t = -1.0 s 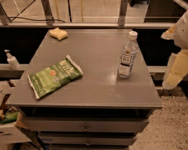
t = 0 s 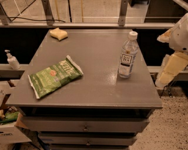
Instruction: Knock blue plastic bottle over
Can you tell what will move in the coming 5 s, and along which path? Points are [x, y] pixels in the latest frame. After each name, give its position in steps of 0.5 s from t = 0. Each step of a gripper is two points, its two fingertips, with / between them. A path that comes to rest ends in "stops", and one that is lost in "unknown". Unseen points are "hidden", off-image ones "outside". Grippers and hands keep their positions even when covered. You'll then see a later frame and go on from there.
clear plastic bottle with blue label: [128, 56] [128, 56] [128, 56] [128, 56] [128, 56] [128, 56] [124, 55] [99, 60] [97, 64] stops
robot gripper: [159, 86]/[158, 39] [152, 82]/[155, 40] [145, 78]/[152, 42] [137, 74]/[148, 42] [128, 71]/[140, 40] [118, 67]/[132, 37] [108, 63]/[123, 33] [100, 60]/[117, 32] [98, 59]/[116, 32] [107, 63]/[123, 35] [120, 64]/[134, 37]

